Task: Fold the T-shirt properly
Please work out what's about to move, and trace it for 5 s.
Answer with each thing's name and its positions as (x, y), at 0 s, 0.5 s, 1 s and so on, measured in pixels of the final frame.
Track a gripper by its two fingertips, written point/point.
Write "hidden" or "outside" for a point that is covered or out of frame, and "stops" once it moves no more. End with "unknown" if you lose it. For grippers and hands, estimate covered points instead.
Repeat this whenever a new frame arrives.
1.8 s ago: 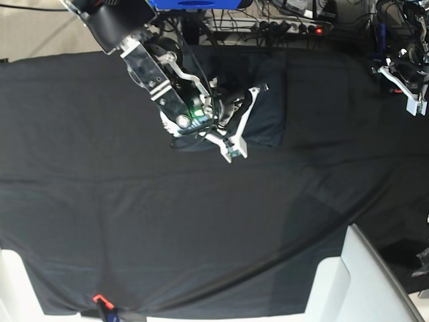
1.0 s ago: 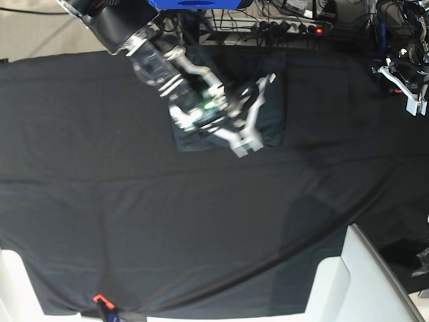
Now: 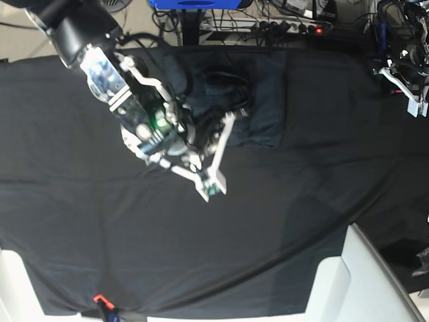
robot's left gripper: (386, 92)/(386, 92) (386, 95)/(386, 95) (386, 95)/(386, 95) (385, 93)/(385, 93) (386, 94)/(386, 94) (388, 88)/(388, 88) (371, 93)/(370, 93) (349, 92)/(348, 92) (388, 84)/(388, 84) (386, 77)/(386, 77) (386, 78)/(386, 78)
robot's right gripper: (220, 149)/(219, 149) (205, 129)/(205, 129) (231, 126)/(230, 126) (269, 123)/(269, 123) (210, 111)/(209, 112) (239, 68)/(239, 69) (253, 100)/(253, 101) (217, 97)/(217, 97) (284, 81)/(271, 96) (280, 89)/(266, 101) (270, 94)/(255, 105)

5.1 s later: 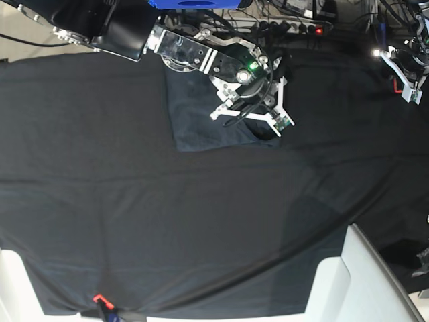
robot's left gripper: (386, 78)/(385, 78) (386, 78)/(385, 78) (386, 78)/(385, 78) (382, 79)/(382, 79) (381, 81)/(380, 80) (381, 81)/(380, 81) (381, 81)/(380, 81) (380, 81)/(380, 81) (378, 82)/(378, 81) (376, 86)/(376, 86) (328, 117)/(328, 117)
robot's right gripper: (269, 95)/(254, 106) (262, 98)/(258, 100) (273, 97)/(272, 98) (284, 98)/(284, 99) (280, 114)/(279, 114) (280, 118)/(279, 119) (300, 113)/(285, 121) (277, 154)/(273, 156) (254, 141)/(253, 142) (272, 145)/(270, 145) (165, 128)/(163, 128)

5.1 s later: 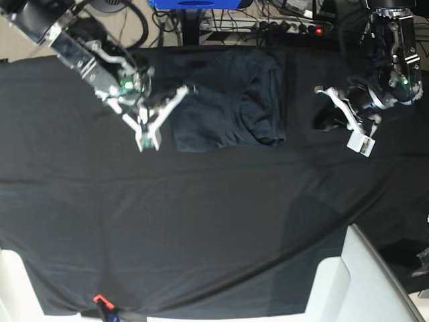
dark navy T-shirt: (228, 99) (228, 99) (228, 99) (228, 99) (228, 99) (242, 98) (245, 99) (240, 108) (230, 118) (224, 131) (219, 131)
robot's left gripper: (320, 128)/(319, 128) (315, 114)/(290, 108) (301, 101)/(276, 99) (288, 105)/(264, 105) (272, 103)/(267, 103) (289, 106)/(285, 105) (281, 120)/(277, 115) (268, 141)/(267, 135) (238, 163)/(238, 156) (205, 173)/(206, 167) (204, 171)/(205, 165)
robot's right gripper: (165, 117)/(163, 117) (153, 103)/(151, 103) (153, 103)/(151, 103) (153, 101)/(151, 101) (153, 101)/(151, 101) (130, 108)/(129, 108) (130, 109)/(129, 109) (113, 120)/(112, 120) (93, 118)/(92, 117) (87, 111)/(86, 110) (87, 110)/(85, 109)

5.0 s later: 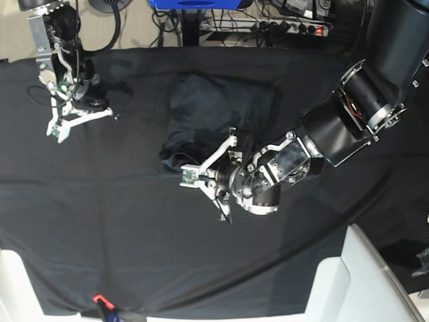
robot's left gripper: (204, 171)/(205, 165) (221, 172)/(221, 165) (216, 171)/(216, 165) (216, 171)/(216, 164) (216, 176)/(217, 160) (218, 207)/(221, 164) (228, 223)/(231, 179) (261, 221)/(256, 207) (272, 197)/(265, 181) (265, 182)/(256, 166) (268, 175)/(260, 160)
robot's right gripper: (87, 110)/(85, 109) (87, 110)/(85, 109) (86, 107)/(85, 106) (86, 107)/(85, 107) (86, 107)/(85, 107) (86, 107)/(85, 107) (86, 108)/(85, 107) (85, 104)/(83, 103) (96, 108)/(95, 107) stops

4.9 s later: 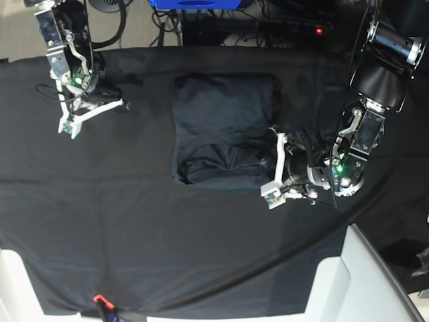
robot's left gripper: (268, 175)/(259, 160) (270, 193)/(260, 179) (272, 178)/(261, 165) (259, 173)/(259, 172) (266, 185)/(266, 184) (268, 188)/(268, 187) (258, 193)/(257, 193) (260, 200)/(259, 199) (268, 200)/(262, 192) (269, 218)/(261, 207) (356, 163)/(356, 163)
robot's right gripper: (94, 107)/(93, 106) (94, 107)/(93, 106) (94, 107)/(93, 106) (94, 107)/(93, 106) (94, 107)/(93, 106) (94, 107)/(93, 106) (94, 107)/(93, 106) (94, 107)/(93, 106) (94, 107)/(93, 106) (95, 108)/(93, 107) (133, 168)/(131, 168)

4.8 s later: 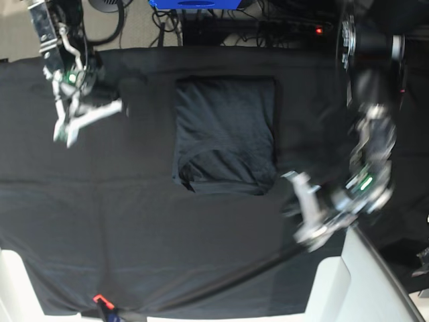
robot's left gripper: (298, 219)/(290, 213) (367, 109)/(367, 109) (373, 88)/(373, 88) (372, 92)/(372, 92) (373, 92)/(373, 92) (374, 88)/(373, 88) (358, 90)/(358, 90) (279, 109)/(278, 109) (265, 101)/(265, 101) (289, 104)/(289, 104) outside
robot's right gripper: (96, 120)/(95, 119) (209, 182)/(196, 184) (195, 198)/(173, 199) (183, 193)/(180, 194) (196, 184)/(194, 184) (194, 184)/(192, 184) (192, 199)/(190, 200) (189, 112)/(187, 112) (190, 100)/(188, 101) (163, 99)/(161, 99) outside

